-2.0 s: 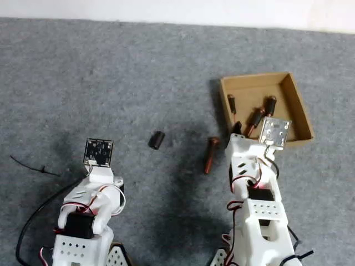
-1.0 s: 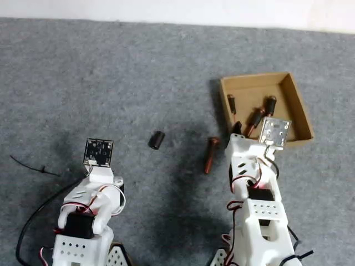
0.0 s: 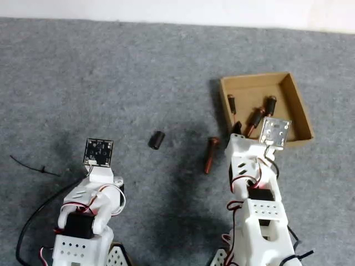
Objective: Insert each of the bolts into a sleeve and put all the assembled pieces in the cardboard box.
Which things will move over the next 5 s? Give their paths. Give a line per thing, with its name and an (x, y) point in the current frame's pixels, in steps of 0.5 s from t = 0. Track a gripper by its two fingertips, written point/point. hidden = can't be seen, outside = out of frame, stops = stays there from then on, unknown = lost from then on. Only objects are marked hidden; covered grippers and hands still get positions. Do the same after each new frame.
left gripper: (105, 178)/(111, 179) (105, 178)/(111, 179) (105, 178)/(111, 179) (105, 178)/(111, 179) (105, 178)/(111, 179) (104, 177)/(109, 177) (76, 155)/(81, 154) (69, 143)/(74, 142) (74, 142)/(79, 142) (77, 144)/(82, 143) (78, 145)/(83, 144)
right gripper: (239, 122)/(275, 129) (239, 122)/(275, 129) (239, 122)/(275, 129) (239, 122)/(275, 129) (239, 122)/(275, 129) (239, 122)/(275, 129) (243, 126)/(281, 133) (241, 136)/(278, 143) (230, 144)/(266, 147) (215, 146)/(251, 145) (193, 144)/(228, 141)

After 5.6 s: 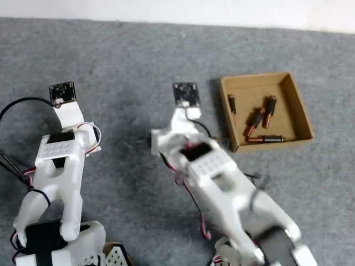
black sleeve: hidden hidden hidden hidden hidden hidden (244, 147) (252, 151) (260, 155) (268, 158) (272, 155)
left gripper: (77, 145)/(82, 144) (77, 145)/(82, 144) (77, 145)/(82, 144) (77, 145)/(82, 144) (84, 144)/(89, 143) (95, 143)/(100, 143) (106, 142)/(112, 142) (136, 143)/(144, 146) (165, 144)/(176, 151) (195, 145)/(208, 155) (198, 148)/(214, 158)
right gripper: (156, 135)/(187, 133) (148, 137)/(172, 140) (149, 138)/(168, 141) (151, 138)/(164, 141) (172, 139)/(183, 141) (207, 139)/(217, 141) (241, 139)/(251, 141) (250, 143)/(259, 145) (259, 146)/(267, 149) (267, 150)/(276, 153) (270, 146)/(279, 148)

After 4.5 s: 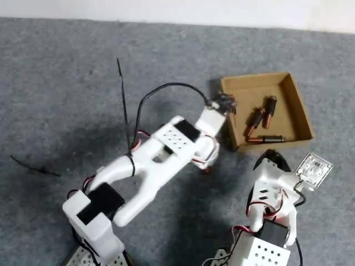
copper bolt: (211, 155) (211, 155) (211, 155) hidden hidden hidden (139, 110) (158, 114) (175, 121) (174, 120) (172, 119)
black sleeve: (268, 158) (272, 155) (273, 152) (273, 152) (262, 151) (233, 147) (203, 143) (180, 143) (175, 143) (182, 140) (183, 140)
left gripper: (195, 145)/(208, 155) (198, 148)/(214, 158) (202, 151)/(216, 159) (205, 153)/(215, 158) (196, 148)/(203, 152) (168, 134)/(176, 138) (140, 120)/(149, 124) (154, 119)/(164, 121) (171, 125)/(181, 128) (169, 124)/(182, 125) (168, 123)/(181, 124)
right gripper: (267, 150)/(276, 153) (270, 146)/(279, 148) (272, 144)/(281, 146) (272, 144)/(281, 146) (259, 142)/(269, 144) (229, 139)/(239, 139) (198, 135)/(209, 133) (173, 136)/(184, 133) (168, 137)/(179, 133) (175, 134)/(186, 130) (176, 133)/(187, 130)

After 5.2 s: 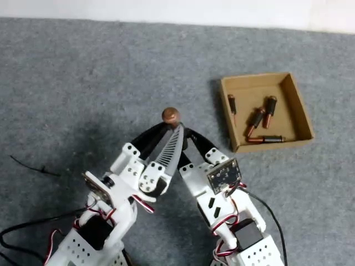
copper bolt: (172, 119) (158, 110) (156, 110) (165, 117) (167, 121) (177, 129) (185, 135) (191, 132) (202, 126) (204, 125) (221, 125)
black sleeve: (183, 140) (175, 144) (175, 144) (175, 144) (175, 144) (180, 141) (185, 139) (190, 135) (202, 129) (203, 129) (220, 128)
left gripper: (169, 124)/(182, 124) (155, 116)/(168, 115) (155, 117)/(167, 116) (163, 124)/(174, 124) (165, 127)/(175, 127) (167, 126)/(188, 134) (168, 126)/(198, 139) (165, 124)/(195, 136) (152, 117)/(177, 124) (144, 113)/(148, 114) (142, 112)/(145, 113)
right gripper: (176, 133)/(187, 130) (168, 137)/(179, 133) (168, 137)/(179, 133) (168, 137)/(179, 134) (168, 137)/(179, 134) (174, 135)/(185, 131) (179, 132)/(191, 128) (184, 129)/(197, 125) (195, 123)/(208, 121) (197, 122)/(210, 119) (215, 122)/(228, 120)

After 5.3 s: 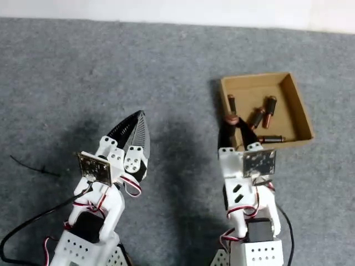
copper bolt: (230, 125) (244, 127) (261, 133) (269, 135) (260, 121) (261, 115) hidden hidden (248, 112) stops
black sleeve: (229, 128) (243, 130) (260, 136) (268, 138) (258, 124) (260, 116) hidden hidden (251, 109) stops
left gripper: (140, 111)/(144, 112) (142, 112)/(146, 113) (147, 116)/(150, 117) (149, 118)/(152, 119) (145, 117)/(149, 118) (145, 117)/(149, 118) (145, 117)/(149, 118) (145, 117)/(149, 118) (145, 117)/(149, 118) (144, 118)/(147, 119) (140, 122)/(144, 123)
right gripper: (224, 121)/(238, 120) (238, 123)/(251, 124) (256, 129)/(269, 131) (265, 130)/(277, 134) (254, 117)/(268, 120) (255, 110)/(268, 114) (252, 108)/(265, 112) (244, 109)/(264, 114) (235, 112)/(264, 117) (232, 122)/(268, 127) (232, 137)/(270, 140)

